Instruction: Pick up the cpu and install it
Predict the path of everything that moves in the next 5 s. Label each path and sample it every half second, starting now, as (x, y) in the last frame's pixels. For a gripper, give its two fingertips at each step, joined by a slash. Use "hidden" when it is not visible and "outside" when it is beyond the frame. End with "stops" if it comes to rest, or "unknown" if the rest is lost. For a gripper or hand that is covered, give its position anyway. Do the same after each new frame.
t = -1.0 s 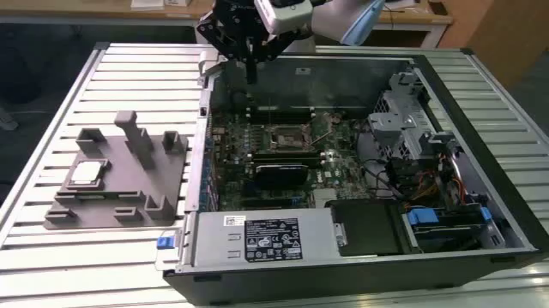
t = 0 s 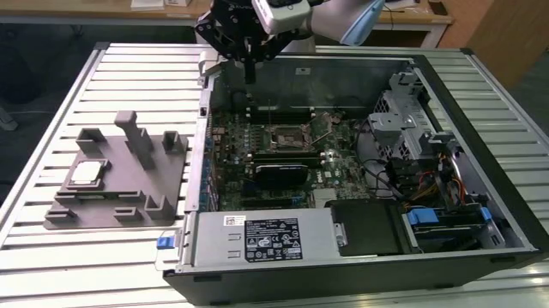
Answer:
gripper: (253, 86)/(252, 86) (250, 86)/(249, 86) (247, 86)/(246, 86) (243, 86)/(243, 86) (240, 86)/(239, 86) (236, 86)/(236, 86) (233, 86)/(233, 86) (229, 87)/(229, 86) (224, 87)/(224, 87) (218, 87)/(218, 86) (212, 87)/(211, 87)

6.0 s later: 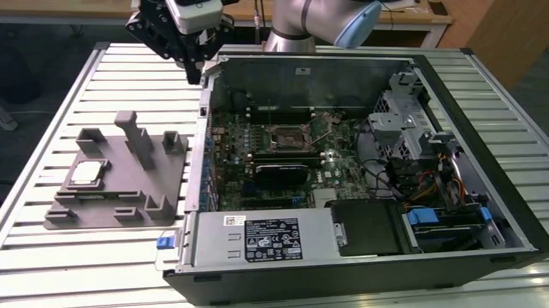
gripper: (199, 87)/(199, 87) (193, 87)/(192, 87) (186, 87)/(186, 87) (180, 87)/(179, 87) (172, 87)/(172, 87) (163, 88)/(163, 88) (157, 92)/(156, 92) (152, 96)/(152, 96) (148, 101)/(148, 101) (144, 104)/(143, 104) (139, 108)/(139, 108)

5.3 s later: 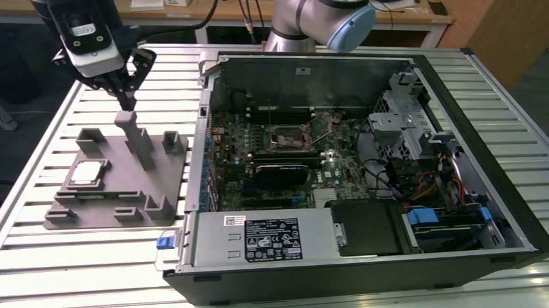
gripper: (136, 111)/(136, 111) (131, 114)/(131, 114) (127, 117)/(126, 117) (121, 121)/(121, 121) (113, 123)/(113, 123) (105, 125)/(104, 125) (98, 128)/(98, 128) (93, 130)/(93, 130) stops

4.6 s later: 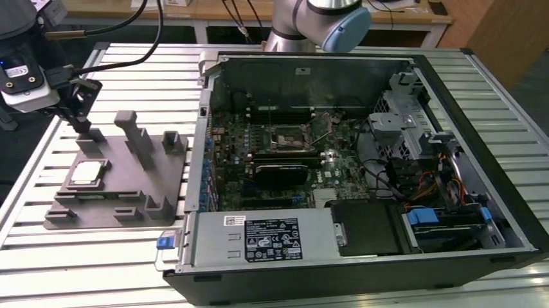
gripper: (90, 133)/(90, 133) (90, 133)/(89, 133) (89, 133)/(89, 133) (88, 134)/(88, 134) (86, 135)/(86, 135) (85, 136)/(84, 136) (83, 137)/(83, 137) (82, 138)/(82, 138) (81, 139)/(80, 139) stops

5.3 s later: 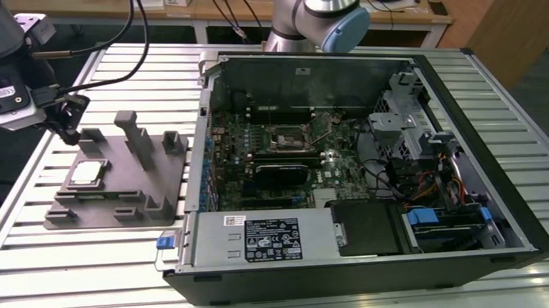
gripper: (80, 144)/(79, 144) (80, 146)/(80, 146) (81, 149)/(80, 149) (81, 152)/(81, 152) (82, 154)/(82, 154) (83, 158)/(83, 158) (84, 162)/(84, 162) (86, 166)/(86, 166) (88, 169)/(88, 169) (90, 172)/(90, 172) (91, 174)/(91, 174)

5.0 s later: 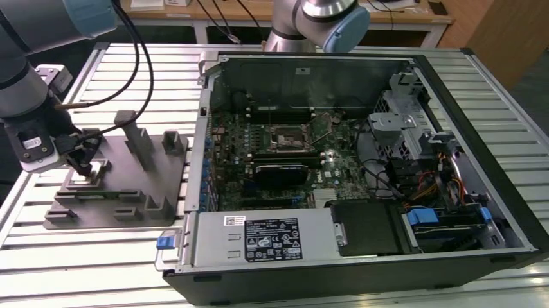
gripper: (91, 174)/(91, 174) (91, 174)/(91, 174) (96, 174)/(86, 173) (102, 173)/(79, 173) (105, 173)/(75, 172) stops

